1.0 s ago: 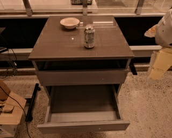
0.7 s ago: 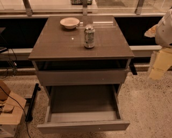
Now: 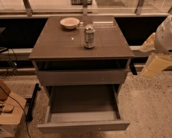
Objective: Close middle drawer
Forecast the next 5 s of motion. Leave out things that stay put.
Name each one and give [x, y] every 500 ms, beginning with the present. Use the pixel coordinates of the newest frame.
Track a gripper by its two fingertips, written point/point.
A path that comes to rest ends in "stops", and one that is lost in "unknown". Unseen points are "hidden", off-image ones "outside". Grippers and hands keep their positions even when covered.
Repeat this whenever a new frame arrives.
gray wooden drawer: [84, 109] [84, 109] [84, 109] [84, 109] [84, 109] [84, 109] [84, 109] [84, 109] [84, 109] [83, 106] [83, 103]
robot gripper with yellow fingers: [140, 50]/[142, 76] [130, 74]/[130, 82] [123, 89]/[123, 93] [118, 99]/[118, 103] [110, 109]/[111, 112] [110, 119]/[111, 122] [112, 126]/[113, 128] [112, 126]/[112, 128] [110, 127]/[110, 129] [108, 125]/[108, 127] [105, 123]/[106, 125]

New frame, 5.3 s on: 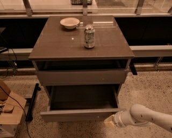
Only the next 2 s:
gray wooden drawer: [83, 101] [83, 99] [83, 98] [83, 97] [83, 95]
robot gripper with yellow fingers: [104, 121]/[105, 124] [102, 117]/[103, 119] [100, 114]/[101, 115] [98, 111]/[98, 112] [97, 108]/[97, 109]

